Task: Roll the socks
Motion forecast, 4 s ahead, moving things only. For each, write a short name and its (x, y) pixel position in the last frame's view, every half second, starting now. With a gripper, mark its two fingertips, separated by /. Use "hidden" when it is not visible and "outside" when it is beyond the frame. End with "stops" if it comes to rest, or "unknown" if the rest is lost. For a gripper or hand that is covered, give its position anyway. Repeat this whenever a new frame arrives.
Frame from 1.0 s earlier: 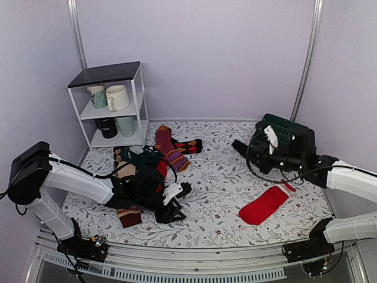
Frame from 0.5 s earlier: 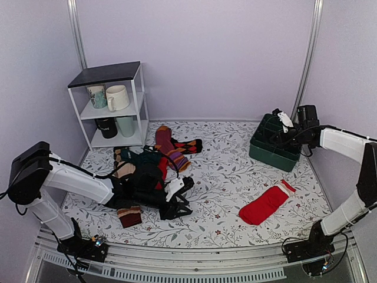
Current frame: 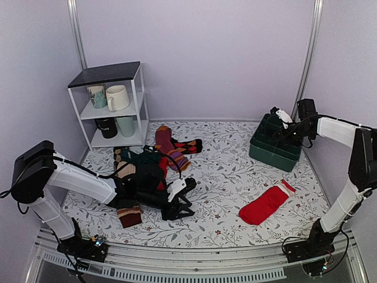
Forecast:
dark rolled sock: (276, 137) (272, 147) (270, 148) hidden hidden hidden hidden hidden hidden
robot's left gripper: (191, 205)/(193, 213) (195, 204)/(198, 212) (196, 204)/(199, 212) (196, 206)/(198, 214) (196, 206)/(199, 214) (196, 206)/(198, 214) (195, 205)/(198, 213) (194, 198)/(197, 208) (183, 190)/(189, 203)
robot's right gripper: (273, 135)/(275, 134) (269, 147)/(270, 146) (268, 147)/(269, 147) (264, 149)/(265, 148) (262, 148)/(264, 147) (261, 146)/(266, 144) (264, 134)/(270, 132) (266, 125)/(280, 123) (246, 169)/(257, 163)

